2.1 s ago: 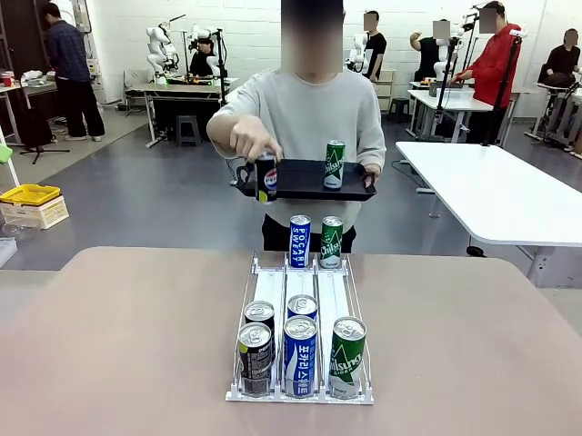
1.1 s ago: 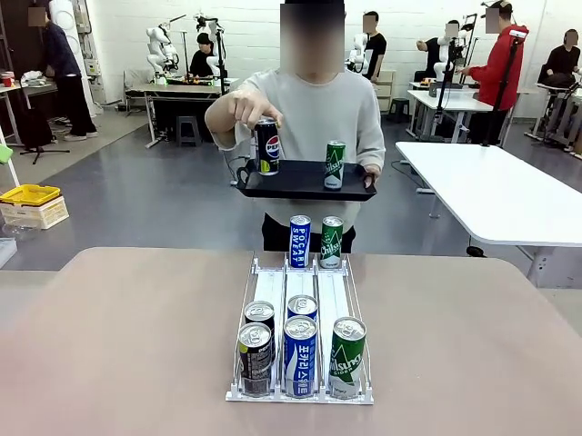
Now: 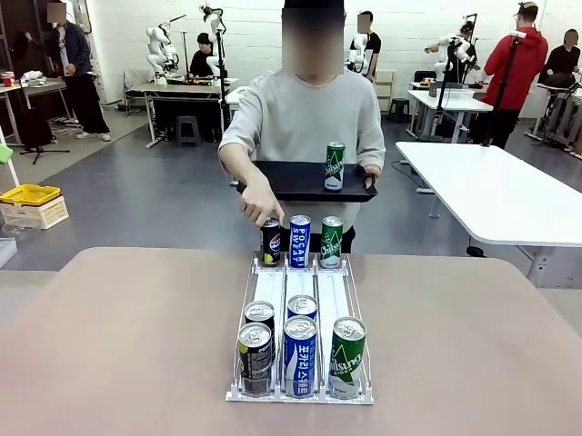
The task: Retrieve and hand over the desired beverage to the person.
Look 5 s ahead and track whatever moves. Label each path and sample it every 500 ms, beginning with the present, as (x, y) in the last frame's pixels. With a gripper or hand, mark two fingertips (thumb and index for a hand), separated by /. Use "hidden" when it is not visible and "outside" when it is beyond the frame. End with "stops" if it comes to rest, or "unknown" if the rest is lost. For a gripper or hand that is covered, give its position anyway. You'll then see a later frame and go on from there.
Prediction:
black serving tray: (306, 182) (305, 183) (301, 183) (294, 185) (294, 185) (300, 181) (305, 180) stops
green Chilsung Cider can: (335, 166) (333, 168) (328, 166) (322, 169) (322, 168) (328, 165) (333, 163) stops
hand on the left: (275, 215)/(282, 223) (270, 211)/(286, 217) (232, 173)/(230, 192) (230, 171)/(226, 187) (228, 171)/(225, 188) (232, 168)/(229, 185) (237, 166)/(233, 184) (239, 165)/(234, 183) (240, 166)/(236, 183) (241, 166)/(237, 183) outside
hand on the right: (373, 173)/(367, 186) (371, 173)/(366, 187) (366, 173)/(361, 186) (359, 174)/(355, 188) (359, 174)/(355, 187) (365, 170)/(361, 185) (371, 170)/(367, 183) stops
robot's left gripper: (6, 160)/outside (6, 160)/outside (6, 160)/outside (6, 160)/outside (34, 165)/(8, 164) (157, 221)/(119, 204) (227, 268)/(168, 261) (234, 268)/(175, 263) (234, 268)/(175, 263) (244, 297)/(182, 291) (267, 320)/(206, 318)

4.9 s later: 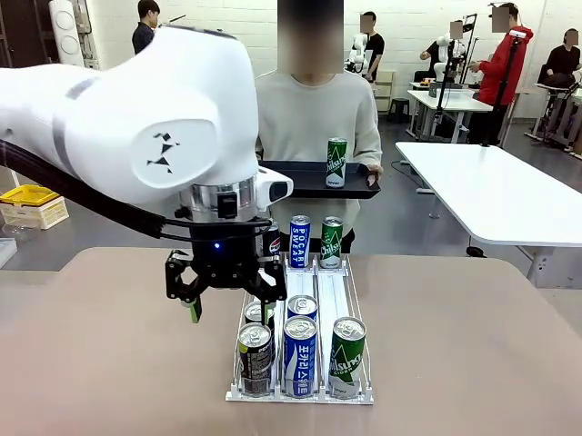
robot's left gripper: (264, 320)/(202, 318) (272, 331)/(215, 330) (275, 337)/(222, 333) (279, 342)/(226, 338) (277, 342)/(225, 339) stops

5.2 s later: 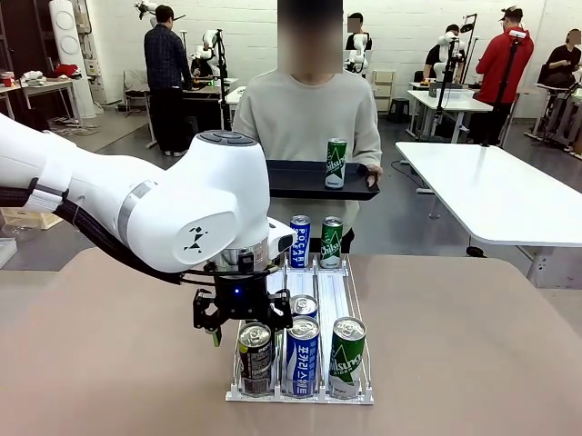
black Pepsi can: (256, 359) (252, 357) (253, 357) (242, 301) (232, 207) (247, 168) (249, 167) (249, 168) (248, 165) (241, 154) (238, 173)
black Pepsi can: (260, 334) (260, 334) (260, 334) (258, 346) (256, 359) stops
black serving tray: (307, 180) (307, 180) (307, 180) (307, 180) (307, 179) (307, 181) (305, 187) (301, 203) (297, 216) stops
green Chilsung Cider can: (336, 163) (336, 163) (336, 163) (336, 163) (335, 163) (336, 163) (341, 166) (339, 181) (337, 194) stops
hand on the left: outside outside outside outside (237, 165)/(234, 182) (231, 165)/(230, 183) (218, 170)/(224, 186) (208, 187)/(215, 204) (199, 200)/(207, 218) stops
hand on the right: (375, 171)/(370, 185) (375, 171)/(370, 185) (375, 171)/(370, 185) (375, 171)/(370, 185) (376, 170)/(371, 184) (379, 170)/(374, 186) (387, 173)/(383, 191) (387, 185)/(383, 205) (387, 195)/(384, 217) (387, 197)/(383, 219) (391, 199)/(386, 221)
robot's left gripper: (272, 345)/(223, 343) (269, 345)/(234, 345) (268, 346)/(236, 345) (266, 311)/(229, 307) (252, 170)/(208, 166) (268, 155)/(230, 153) (269, 151)/(230, 149) (268, 151)/(229, 149) (267, 148)/(229, 147) (253, 138)/(223, 139) (251, 165)/(223, 165)

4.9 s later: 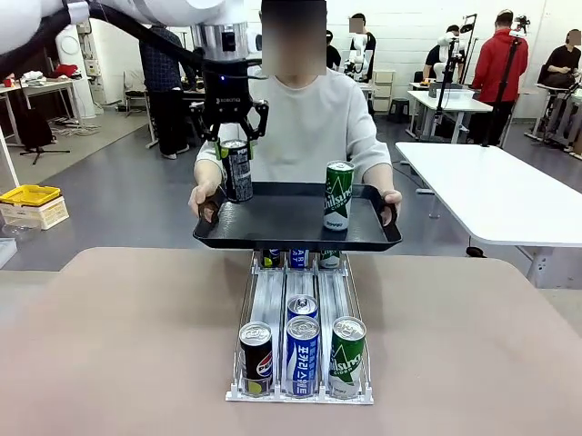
black Pepsi can: (237, 171) (240, 180) (240, 183) (241, 192) (243, 200) (243, 196) (247, 186) (255, 167) (275, 158) (330, 161) (399, 161)
black serving tray: (298, 217) (300, 216) (301, 215) (301, 216) (301, 217) (300, 213) (302, 204) (305, 184) (320, 173) (363, 171) (408, 168)
green Chilsung Cider can: (338, 195) (342, 196) (342, 195) (342, 196) (342, 197) (340, 194) (341, 185) (339, 167) (352, 154) (393, 151) (433, 147)
hand on the left: (201, 200)/(208, 218) (204, 196)/(212, 215) (204, 195)/(213, 214) (206, 198)/(214, 217) (206, 200)/(214, 219) (206, 196)/(214, 215) (211, 187)/(218, 205) (221, 169)/(226, 185) (242, 161)/(247, 176) (297, 166)/(302, 181) (375, 169)/(378, 182)
hand on the right: (390, 199)/(386, 221) (393, 201)/(388, 223) (394, 198)/(389, 221) (393, 199)/(389, 222) (392, 199)/(389, 222) (390, 196)/(387, 218) (388, 188)/(385, 209) (381, 170)/(379, 188) (384, 157)/(384, 173) (400, 149)/(414, 165) (414, 143)/(436, 153)
robot's left gripper: (250, 161)/(223, 161) (254, 167)/(226, 168) (253, 170)/(226, 171) (256, 186)/(228, 186) (262, 183)/(226, 183) (265, 180)/(222, 180) (249, 153)/(206, 149) (198, 115)/(154, 117) (141, 159)/(98, 166) stops

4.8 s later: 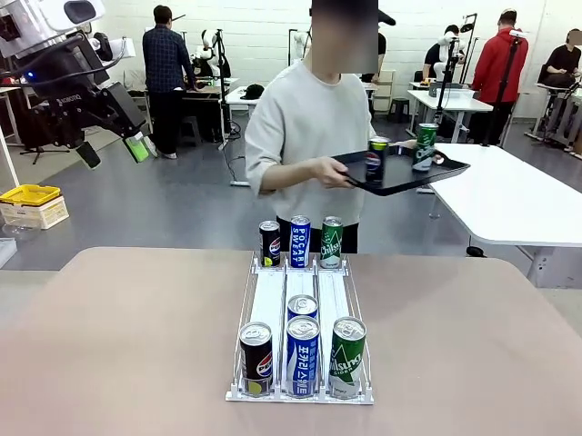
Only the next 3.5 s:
black Pepsi can: (376, 162) (433, 159) (473, 167) (508, 177) (524, 192) (531, 198) stops
black serving tray: (397, 169) (425, 167) (455, 173) (485, 182) (499, 195) (505, 200) stops
green Chilsung Cider can: (425, 148) (445, 144) (463, 150) (479, 159) (495, 171) (502, 176) stops
hand on the left: (346, 169)/(351, 183) (418, 168)/(419, 181) (469, 181)/(470, 191) (515, 197)/(517, 204) (532, 211)/(538, 221) (537, 217)/(543, 227) stops
hand on the right: (411, 144)/(436, 158) (419, 143)/(436, 146) (434, 151)/(446, 153) (449, 161)/(460, 164) (465, 171)/(474, 173) (471, 174)/(480, 177) stops
robot's left gripper: (141, 161)/(98, 167) (140, 160)/(98, 167) (78, 158)/(51, 168) (19, 165)/outside (18, 155)/(1, 174) (16, 155)/outside (18, 136)/outside (19, 141)/outside

